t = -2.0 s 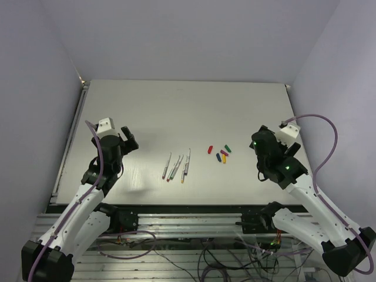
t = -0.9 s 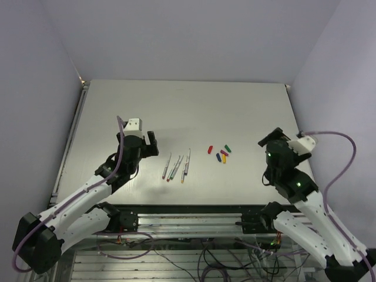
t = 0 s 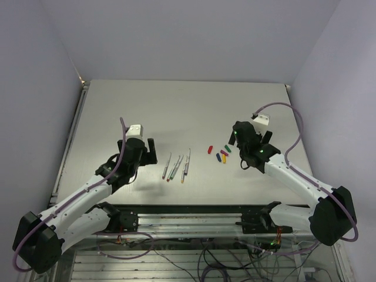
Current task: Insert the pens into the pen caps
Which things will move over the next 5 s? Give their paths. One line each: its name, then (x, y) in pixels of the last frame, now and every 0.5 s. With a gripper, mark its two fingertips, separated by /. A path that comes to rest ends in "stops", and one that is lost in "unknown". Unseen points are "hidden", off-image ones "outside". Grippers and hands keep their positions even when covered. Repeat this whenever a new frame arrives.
robot's left gripper: (136, 153)/(155, 152) (150, 162)/(161, 162) (153, 164)/(165, 165) (157, 162)/(169, 163) (160, 164)/(169, 165) (160, 166)/(166, 167) (160, 166)/(166, 167) (163, 168)/(164, 168) (162, 167)/(162, 167) stops
robot's right gripper: (237, 136)/(257, 143) (237, 146)/(248, 149) (237, 147)/(247, 150) (237, 147)/(247, 150) (238, 147)/(247, 150) (238, 147)/(248, 150) (239, 147)/(249, 150) (240, 148)/(249, 151) (235, 152)/(241, 154) (222, 147)/(228, 146) (219, 150)/(224, 148)

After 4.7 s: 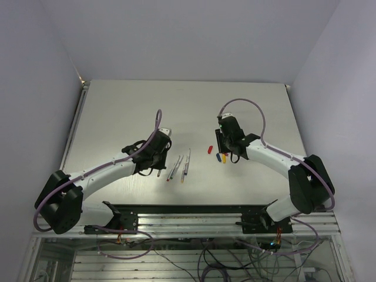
white pen with purple end: (162, 163) (162, 164) (162, 165) (162, 165) (161, 165) (164, 159) (174, 149) (185, 143) (188, 141) stops
purple pen cap: (224, 153) (224, 153) (224, 153) (224, 153) (224, 153) hidden (206, 127) (203, 122) (198, 119) (194, 119) (193, 120)
robot's left gripper: (163, 164)/(163, 164) (163, 165)/(163, 165) (162, 165)/(163, 165) (162, 166)/(162, 166) (162, 165)/(162, 165) (163, 162)/(164, 162) (177, 148)/(177, 148) (187, 147)/(187, 147) stops
robot's right gripper: (220, 147)/(225, 146) (219, 151)/(224, 150) (220, 151)/(225, 150) (222, 150)/(227, 149) (223, 149)/(224, 149) (223, 140)/(224, 140) (209, 120)/(210, 120) (202, 117)/(203, 116) (198, 113)/(199, 112) (195, 113)/(196, 113) (194, 114)/(195, 113)

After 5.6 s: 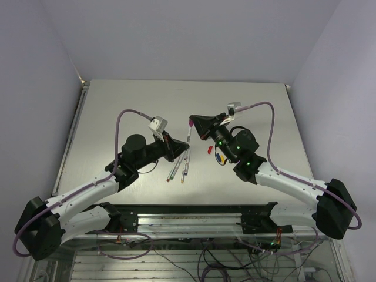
white pen with purple end: (189, 140) (187, 141) (185, 142) (182, 144) (179, 145) (175, 140) (172, 138) (167, 140) (159, 137) (158, 136) (158, 140)
purple pen cap: (191, 122) (188, 125) (185, 128) (182, 130) (179, 131) (176, 125) (171, 123) (167, 126) (157, 124) (157, 123) hidden
robot's left gripper: (188, 145)/(188, 145) (187, 145)/(187, 145) (185, 144)/(185, 144) (182, 143)/(182, 143) (179, 145)/(179, 145) (175, 141)/(175, 141) (172, 138)/(172, 138) (167, 142)/(167, 142) (159, 138)/(159, 138) stops
robot's right gripper: (192, 116)/(193, 115) (190, 119)/(191, 118) (185, 124)/(186, 124) (182, 125)/(183, 125) (179, 129)/(180, 128) (175, 123)/(176, 122) (175, 126)/(196, 121) (195, 120)/(219, 122) (207, 120)/(230, 123) (206, 126)/(228, 127) (220, 122)/(240, 126)

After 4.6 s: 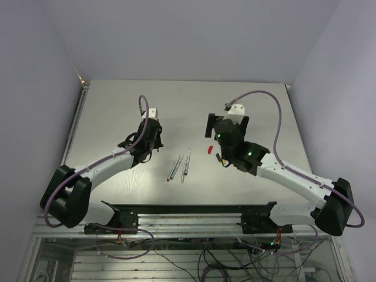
purple pen cap: (157, 123) hidden hidden hidden hidden (158, 132) stops
robot's left gripper: (158, 138)/(158, 138) (158, 142)/(160, 142) (158, 143)/(163, 142) (155, 139)/(162, 138) (163, 146)/(168, 147) (167, 158)/(171, 160) (170, 162)/(175, 164) stops
robot's right gripper: (212, 122)/(233, 124) (219, 123)/(238, 127) (214, 129)/(233, 133) (212, 128)/(232, 131) (211, 128)/(222, 129) (207, 137)/(217, 137) (207, 138)/(218, 139) (207, 139)/(218, 140) (207, 139)/(218, 140) (206, 140)/(218, 141) (206, 142)/(217, 143)

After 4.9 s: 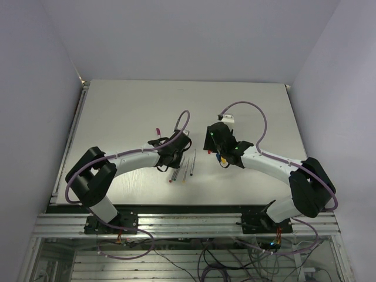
white pen with red end: (176, 169) (175, 169) (175, 169) (174, 169) (173, 169) (171, 162) (169, 161) (168, 161) (169, 161) (170, 161) (177, 156)
red pen cap: (210, 150) (210, 150) (210, 150) (210, 150) (210, 150) hidden (210, 150) hidden hidden (209, 146) (207, 136)
robot's left gripper: (172, 163)/(177, 164) (173, 165)/(178, 167) (172, 168)/(177, 170) (172, 169)/(176, 170) (173, 169)/(175, 170) (169, 163)/(171, 163) (168, 161)/(170, 161) (168, 160)/(169, 160) (168, 161)/(170, 161) (168, 162)/(170, 162) (178, 157)/(179, 157)
robot's right gripper: (206, 142)/(217, 143) (206, 142)/(217, 143) (205, 142)/(217, 143) (205, 142)/(217, 143) (205, 142)/(217, 143) (204, 146)/(214, 147) (206, 146)/(215, 147) (207, 147)/(214, 148) (207, 146)/(212, 147) (209, 146)/(210, 146) (206, 124)/(207, 124)

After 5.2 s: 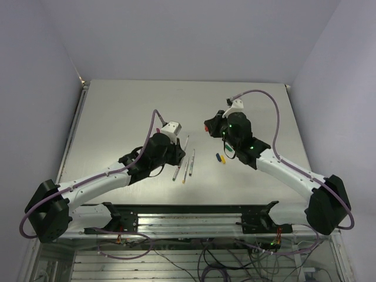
white pen with red end: (184, 152) (190, 148) (195, 146) (197, 145) (197, 145) (197, 145) (196, 146) (195, 146) (193, 147) (190, 148) (187, 148)
red pen cap: (206, 127) (205, 124) (204, 126) (202, 121) (202, 121) (201, 122) (200, 124) (197, 129) (194, 132) (190, 134) (187, 135)
robot's left gripper: (183, 153)/(185, 153) (190, 150)/(191, 150) (196, 147)/(197, 147) (197, 147)/(199, 148) (197, 147)/(198, 147) (197, 147)/(198, 148) (196, 147)/(197, 148) (195, 147)/(196, 147) (193, 146)/(194, 147) (190, 147)/(191, 147) (185, 148)/(186, 148)
robot's right gripper: (207, 121)/(208, 121) (205, 118)/(206, 118) (205, 120)/(206, 119) (204, 116)/(204, 115) (203, 115)/(204, 115) (202, 117)/(203, 117) (202, 119)/(202, 118) (200, 120)/(200, 120) (195, 128)/(195, 127) (190, 129)/(191, 129) (185, 132)/(185, 132)

